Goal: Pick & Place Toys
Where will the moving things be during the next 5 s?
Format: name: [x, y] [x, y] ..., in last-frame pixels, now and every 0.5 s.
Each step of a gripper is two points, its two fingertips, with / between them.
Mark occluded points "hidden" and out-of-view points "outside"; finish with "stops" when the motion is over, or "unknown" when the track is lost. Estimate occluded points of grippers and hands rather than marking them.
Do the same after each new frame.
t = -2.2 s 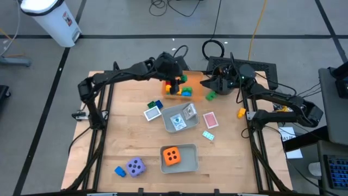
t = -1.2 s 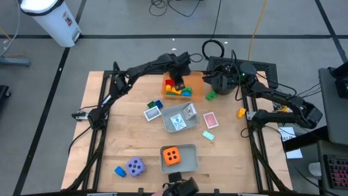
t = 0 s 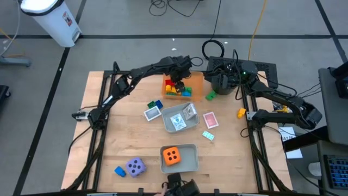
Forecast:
robot's left gripper: [177, 80]/[180, 87] [192, 60]/[195, 66] [193, 58]/[193, 65] [192, 78]/[192, 84] [184, 84]/[186, 91] [181, 86]/[185, 93] [180, 85]/[182, 93] [171, 76]/[172, 84] [169, 68]/[171, 76] stops
robot's right gripper: [205, 77]/[204, 74] [205, 77]/[204, 75] [205, 77]/[204, 75] [205, 77]/[204, 75] [205, 77]/[204, 75] [205, 76]/[204, 74] [205, 71]/[204, 72] [207, 65]/[205, 67] [209, 84]/[215, 79] [233, 104]/[240, 96] [246, 116]/[250, 106]

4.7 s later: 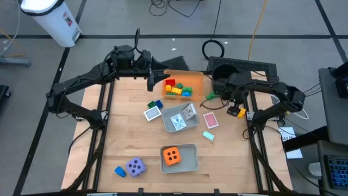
robot's right gripper: [240, 111]/[245, 102] [245, 117]/[248, 108] [240, 114]/[243, 106] [241, 113]/[245, 105] [239, 114]/[243, 106] [240, 113]/[242, 107] [240, 111]/[241, 109] [241, 110]/[241, 110] [241, 109]/[243, 105] [242, 113]/[251, 108] [243, 117]/[252, 113]

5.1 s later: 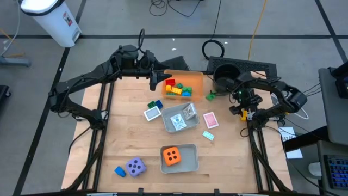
yellow toy brick: [244, 115] [244, 115] [244, 115] [244, 115] [244, 115] hidden [244, 115] [240, 115] [234, 114] stops
robot's right gripper: [244, 117]/[253, 112] [241, 114]/[249, 110] [247, 111]/[253, 107] [251, 111]/[251, 110] [251, 111]/[251, 111] [252, 112]/[252, 112] [248, 113]/[248, 113] [245, 112]/[245, 112] [235, 111]/[235, 111] [230, 111]/[232, 109] [226, 108]/[233, 103]

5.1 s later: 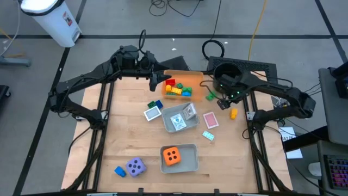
yellow toy brick: [234, 113] [234, 113] [234, 113] [234, 113] [234, 113] [231, 110] [221, 99] [201, 79] [196, 75] [197, 73] [200, 70]
robot's left gripper: [170, 68]/[172, 76] [170, 68]/[172, 76] [169, 69]/[171, 77] [169, 69]/[171, 77] [169, 69]/[171, 77] [169, 69]/[171, 77] [169, 69]/[171, 77] [174, 73]/[175, 81] [187, 80]/[189, 84] [197, 73]/[200, 77] [197, 67]/[201, 72]
robot's right gripper: [227, 106]/[234, 102] [232, 109]/[242, 108] [230, 112]/[239, 113] [232, 112]/[240, 114] [234, 112]/[238, 113] [232, 110]/[237, 110] [218, 95]/[220, 96] [199, 76]/[200, 78] [195, 75]/[194, 74] [199, 74]/[197, 73] [204, 68]/[202, 67]

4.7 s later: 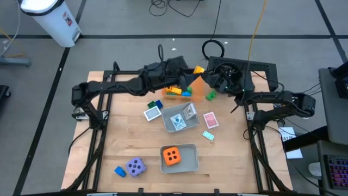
yellow toy brick: [198, 71] [202, 69] [202, 69] [202, 69] [202, 68] [203, 69] [193, 68] [184, 67] [179, 67] [178, 71] hidden
robot's left gripper: [197, 70]/[201, 74] [197, 67]/[201, 72] [200, 69]/[204, 73] [200, 70]/[203, 73] [201, 71]/[203, 72] [202, 73]/[203, 75] [192, 65]/[194, 67] [179, 70]/[181, 72] [174, 69]/[176, 71] [175, 71]/[177, 74] [168, 77]/[170, 80]
robot's right gripper: [200, 73]/[198, 72] [204, 69]/[202, 67] [205, 69]/[202, 68] [204, 69]/[202, 68] [204, 69]/[202, 68] [204, 71]/[200, 69] [210, 64]/[206, 60] [203, 75]/[200, 71] [200, 79]/[198, 75] [197, 83]/[197, 80] [197, 86]/[198, 83]

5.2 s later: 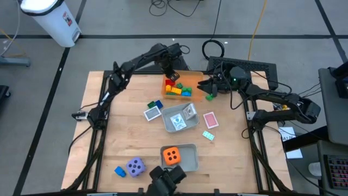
robot's left gripper: [167, 77]/[169, 79] [166, 75]/[168, 77] [166, 75]/[170, 77] [167, 75]/[172, 78] [166, 67]/[171, 70] [150, 56]/[154, 62] [130, 79]/[135, 84] [133, 103]/[138, 107] [145, 110]/[149, 115] [145, 101]/[149, 106] [144, 95]/[148, 101]
robot's right gripper: [197, 86]/[198, 83] [197, 86]/[198, 83] [197, 86]/[198, 82] [197, 86]/[198, 83] [197, 86]/[198, 83] [197, 85]/[198, 83] [197, 85]/[198, 83] [198, 90]/[197, 88] [205, 106]/[207, 102] [206, 114]/[213, 111] [206, 118]/[214, 115]

